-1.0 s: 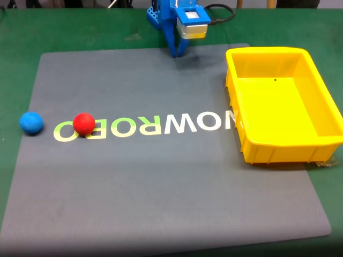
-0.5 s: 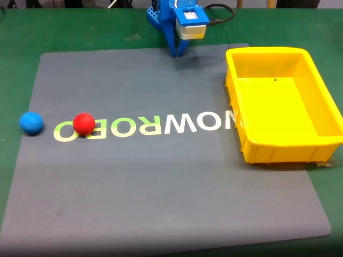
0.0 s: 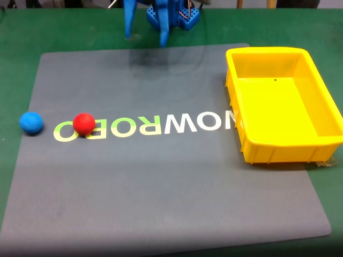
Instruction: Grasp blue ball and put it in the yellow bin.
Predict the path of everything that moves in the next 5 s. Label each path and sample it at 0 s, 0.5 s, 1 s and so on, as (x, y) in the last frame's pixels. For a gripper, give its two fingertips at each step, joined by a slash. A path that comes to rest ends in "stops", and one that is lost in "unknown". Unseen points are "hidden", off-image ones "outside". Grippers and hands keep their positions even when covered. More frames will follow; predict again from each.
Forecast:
blue ball: (31, 123) (31, 123) (31, 123) (31, 123) (31, 123) (31, 123) (35, 125) (34, 125) (19, 87) (75, 57) (181, 40)
blue robot gripper: (127, 39)/(162, 47) (80, 21)/(118, 33) (47, 59)/(80, 73) (34, 81)/(67, 96) (27, 99)/(59, 114) (20, 117)/(52, 133) (26, 131)/(44, 141) (26, 133)/(38, 141) (10, 96)/(23, 104) (71, 68)/(77, 75) (184, 52)/(179, 58)

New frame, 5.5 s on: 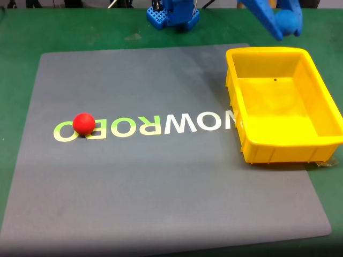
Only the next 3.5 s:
blue ball: (286, 22) (288, 34) (294, 75) (299, 103) stops
blue robot gripper: (297, 36)/(281, 40) (311, 34)/(285, 43) (310, 19)/(276, 31) (288, 15)/(256, 26) (243, 31)/(224, 37) (197, 47)/(193, 49) (169, 57)/(175, 56) (169, 57)/(175, 56)

